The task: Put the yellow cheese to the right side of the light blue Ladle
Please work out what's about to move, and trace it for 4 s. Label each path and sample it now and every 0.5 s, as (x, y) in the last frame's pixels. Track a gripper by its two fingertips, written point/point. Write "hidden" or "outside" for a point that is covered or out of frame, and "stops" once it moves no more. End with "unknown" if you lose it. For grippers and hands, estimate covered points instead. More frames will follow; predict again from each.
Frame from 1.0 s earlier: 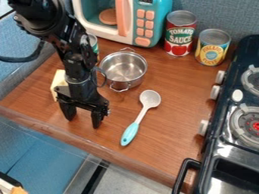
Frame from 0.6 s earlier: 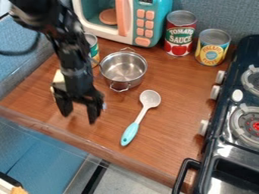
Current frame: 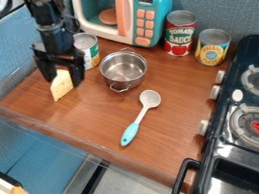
yellow cheese wedge: (62, 85) (62, 85) (61, 85) (60, 83) (64, 75) (89, 75) (143, 104) (166, 116) (163, 124)
black robot gripper: (50, 81)/(76, 86) (41, 80)/(66, 87) (41, 86)/(66, 93) (47, 93)/(62, 96) (51, 89)/(61, 91) (74, 93)/(83, 95) (125, 124)/(135, 127) (149, 136)/(158, 139) (144, 146)/(155, 149)

